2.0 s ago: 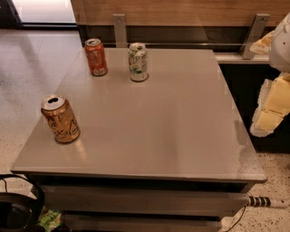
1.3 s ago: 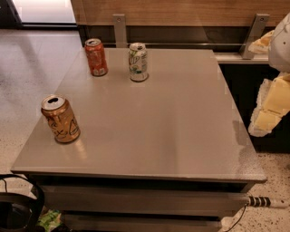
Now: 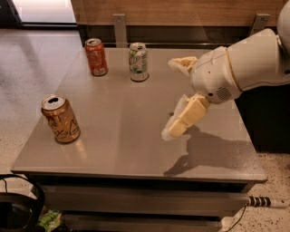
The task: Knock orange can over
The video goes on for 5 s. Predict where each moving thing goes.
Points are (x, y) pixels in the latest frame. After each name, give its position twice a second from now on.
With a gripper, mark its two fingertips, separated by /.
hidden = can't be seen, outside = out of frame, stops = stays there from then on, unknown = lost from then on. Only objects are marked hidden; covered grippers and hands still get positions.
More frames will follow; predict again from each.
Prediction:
robot gripper: (165, 136)/(170, 63) (151, 138)/(156, 69) (140, 140)/(146, 72) (123, 144)/(132, 77) (106, 146)/(116, 81) (91, 148)/(103, 84) (82, 148)/(96, 86) (74, 148)/(89, 87) (64, 148)/(83, 88) (53, 145)/(70, 95) (50, 138)/(63, 102)

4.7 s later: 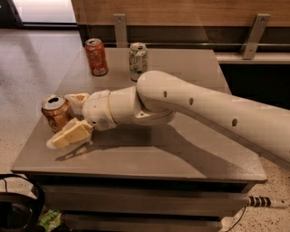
orange soda can: (61, 119) (60, 119) (59, 119) (59, 118) (63, 116) (70, 113) (79, 110) (86, 111) (89, 114) (86, 116) (80, 118)
robot gripper: (49, 145)/(66, 97) (50, 134)/(62, 105) (50, 130)/(60, 107) (49, 130)/(60, 107) (53, 128)/(63, 106) (60, 126)/(69, 104) (70, 124)/(77, 103) (76, 125)/(83, 105) (80, 129)/(87, 108) (79, 131)/(85, 110) (75, 133)/(82, 112)

